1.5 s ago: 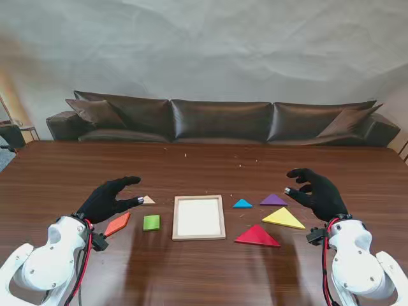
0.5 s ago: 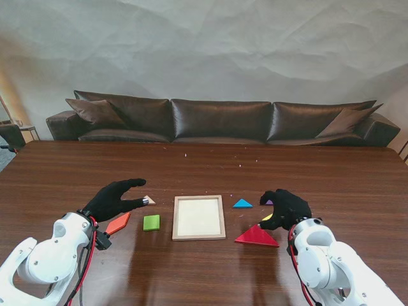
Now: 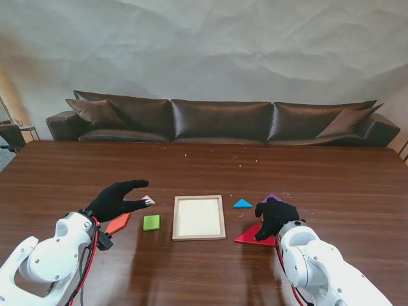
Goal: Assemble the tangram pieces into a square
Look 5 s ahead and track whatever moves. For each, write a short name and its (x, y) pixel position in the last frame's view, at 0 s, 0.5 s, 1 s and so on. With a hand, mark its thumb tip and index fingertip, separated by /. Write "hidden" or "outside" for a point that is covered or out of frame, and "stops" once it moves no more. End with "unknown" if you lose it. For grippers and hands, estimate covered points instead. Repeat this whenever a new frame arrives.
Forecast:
left hand: (150, 203)/(149, 183) (153, 203)/(152, 184) (156, 204)/(154, 186) (157, 204)/(156, 186) (158, 204)/(157, 187) (159, 205)/(157, 188) (159, 205)/(157, 188) (159, 206)/(158, 189) stops
right hand: (256, 238)/(258, 215) (257, 240)/(258, 217) (257, 241)/(258, 218) (257, 244)/(257, 219) (256, 247)/(256, 220) (255, 247)/(255, 221) (256, 247)/(254, 222) (256, 248)/(253, 222) (256, 248)/(251, 223) (253, 248)/(250, 225) (253, 249)/(251, 228)

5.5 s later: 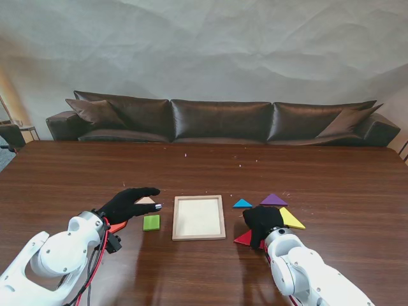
red triangle: (256, 238) (259, 237) (260, 236) (228, 217) (206, 217) (199, 221) (197, 225) stops
right hand: (254, 248)/(250, 228) (255, 247)/(249, 230) (258, 245)/(248, 230) (227, 227)/(216, 214) (204, 226)/(193, 215) (197, 229)/(186, 219) (193, 233)/(183, 223) (195, 233)/(184, 224) (196, 233)/(185, 225) (195, 231)/(185, 223) (194, 229)/(185, 219)

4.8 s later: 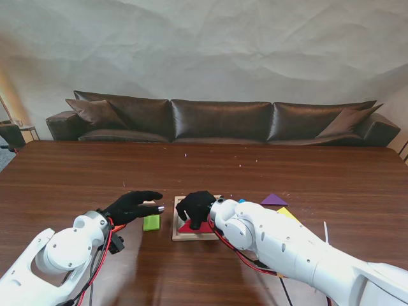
right hand: (194, 229)/(185, 220) (193, 229)/(184, 219) (192, 230)/(182, 219) (191, 231)/(182, 219) (188, 231)/(180, 218) (186, 231)/(179, 218) (186, 227)/(180, 215) (188, 223)/(184, 213) (192, 223)/(187, 216) stops

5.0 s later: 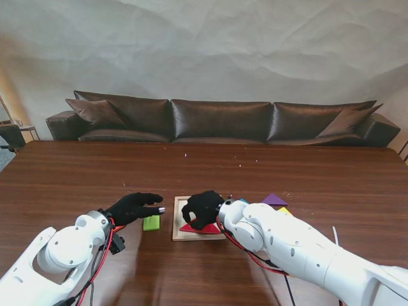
right hand: (192, 226)/(189, 222) (191, 227)/(187, 223) (189, 229)/(187, 224) (188, 231)/(186, 225) (187, 228)/(184, 220) (193, 218)/(189, 206) (243, 222)/(242, 204) (273, 229)/(271, 209) (281, 230)/(281, 210) (283, 229)/(284, 209) (284, 228)/(283, 207)

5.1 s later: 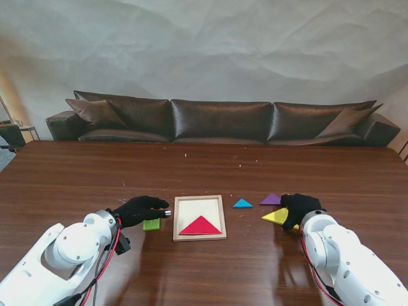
yellow triangle: (284, 219) (284, 219) (284, 219) (284, 219) (285, 220) (287, 218) (287, 219) (281, 218) (261, 211) (233, 205) (221, 207)
right hand: (284, 228)/(283, 207) (284, 228)/(282, 207) (284, 227)/(281, 208) (284, 227)/(280, 209) (285, 227)/(280, 209) (287, 225)/(281, 209) (286, 227)/(282, 211) (279, 225)/(277, 209) (258, 217)/(258, 201) (229, 209)/(231, 195) (215, 210)/(219, 195)

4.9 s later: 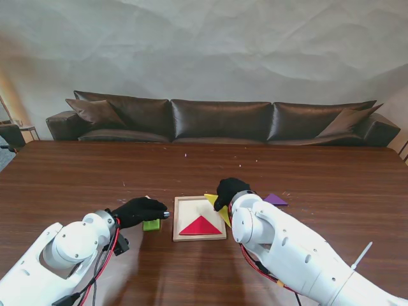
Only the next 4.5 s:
right hand: (216, 210)/(219, 194) (211, 212)/(216, 197) (210, 212)/(215, 197) (209, 212)/(215, 198) (208, 212)/(214, 198) (208, 212)/(214, 198) (208, 211)/(214, 197) (207, 208)/(214, 196) (204, 211)/(212, 198) (199, 215)/(209, 200)

